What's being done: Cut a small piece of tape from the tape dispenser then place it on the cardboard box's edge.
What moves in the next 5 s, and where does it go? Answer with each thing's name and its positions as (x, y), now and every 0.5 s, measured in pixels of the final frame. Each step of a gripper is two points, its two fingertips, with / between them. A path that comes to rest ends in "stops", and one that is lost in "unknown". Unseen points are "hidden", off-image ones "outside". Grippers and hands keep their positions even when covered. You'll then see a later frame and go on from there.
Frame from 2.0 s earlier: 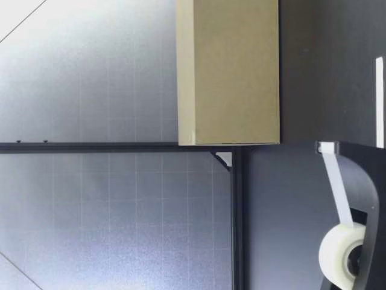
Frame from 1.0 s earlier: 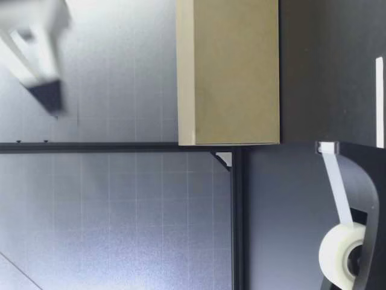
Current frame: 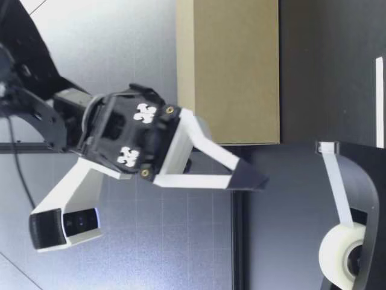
small piece of translucent white tape: (336, 180) (336, 180) (336, 180) (336, 180) (335, 180) (329, 162) (317, 133) (312, 109) (332, 109) (347, 92) (240, 110)
robot's right gripper: (245, 181)/(245, 181) (260, 189)/(272, 185) (284, 192)/(304, 183) (305, 186)/(324, 177) (317, 184)/(321, 182) (291, 191)/(292, 190) (285, 151)/(287, 150) (289, 112)/(290, 112) (315, 101)/(316, 101) (346, 96)/(347, 95) (200, 120)/(201, 120)

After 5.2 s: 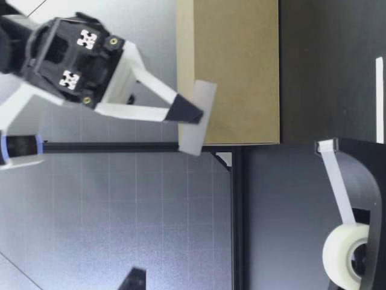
small piece of translucent white tape: (198, 118) (159, 166) (155, 184) (152, 202) (155, 208) (159, 214) (163, 177) (174, 153) (187, 139) (191, 141) (193, 142)
robot's left gripper: (140, 287)/outside (136, 244)/(133, 255) (141, 235)/(139, 244) (142, 234)/(141, 238) (147, 234)/(146, 235) (148, 233)/(148, 234) (159, 201)/(158, 200) (169, 164)/(167, 163) (183, 158)/(182, 157) (189, 161)/(187, 160) (191, 161)/(190, 160)
robot's right gripper: (183, 118)/(184, 118) (146, 164)/(146, 164) (137, 196)/(138, 196) (138, 201)/(139, 201) (139, 200)/(139, 200) (149, 205)/(151, 200) (123, 155)/(124, 150) (116, 117)/(115, 113) (145, 116)/(145, 116) (170, 131)/(170, 130) (185, 135)/(185, 135)

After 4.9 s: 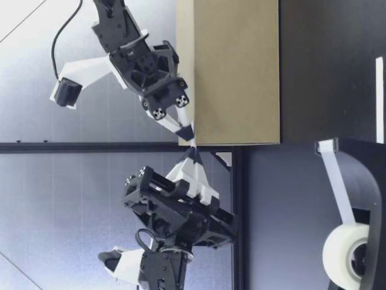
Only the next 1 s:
robot's left gripper: (191, 161)/(189, 160) (202, 166)/(188, 156) (216, 184)/(190, 166)
robot's right gripper: (185, 132)/(185, 132) (185, 140)/(185, 139) (165, 141)/(165, 140)

